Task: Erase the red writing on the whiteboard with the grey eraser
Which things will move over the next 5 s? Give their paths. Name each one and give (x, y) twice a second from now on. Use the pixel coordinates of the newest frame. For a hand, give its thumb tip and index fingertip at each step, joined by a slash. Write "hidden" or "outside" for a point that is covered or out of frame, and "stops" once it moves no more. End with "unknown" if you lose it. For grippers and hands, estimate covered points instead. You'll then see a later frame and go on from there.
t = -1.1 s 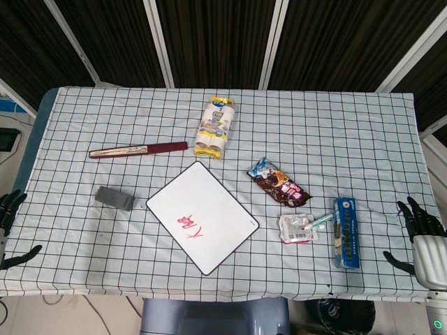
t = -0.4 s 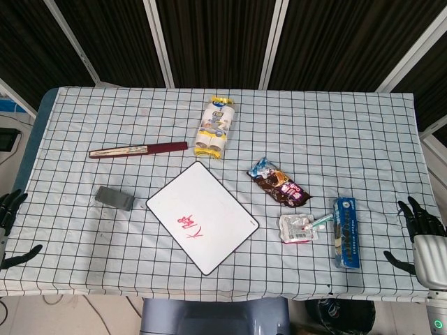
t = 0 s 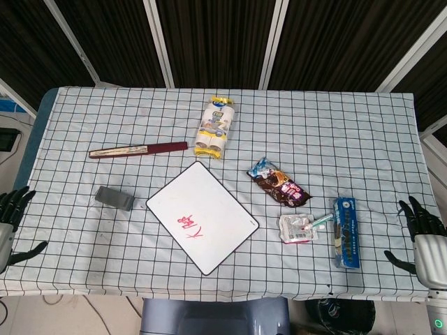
grey eraser: (115, 198) (115, 198) (115, 198) (115, 198) (115, 198) (115, 198) (115, 198) (115, 198) (115, 198) (128, 192) (155, 190)
left hand: (47, 242)/(36, 191) (68, 228)/(71, 177) (85, 209)/(98, 164) (91, 208)/(107, 167) (105, 208)/(120, 179) (110, 207)/(123, 184) (108, 207)/(119, 186) (108, 205)/(118, 188) (109, 205)/(118, 187) (121, 199)/(131, 181) (147, 198)/(158, 179)

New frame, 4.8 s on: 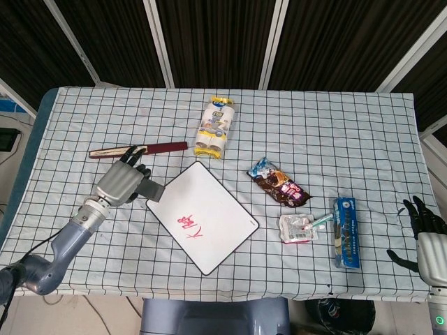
grey eraser: (145, 187) (169, 195) (181, 204) (185, 211) (189, 223) (193, 234) (194, 237) (186, 217) (161, 200) (125, 193) (109, 193)
left hand: (137, 195)/(149, 177) (161, 202)/(172, 184) (173, 210)/(185, 191) (177, 217)/(190, 198) (180, 228)/(196, 210) (183, 239)/(201, 222) (184, 241)/(203, 225) (178, 223)/(194, 206) (154, 207)/(167, 189) (121, 201)/(129, 180) (104, 202)/(114, 178)

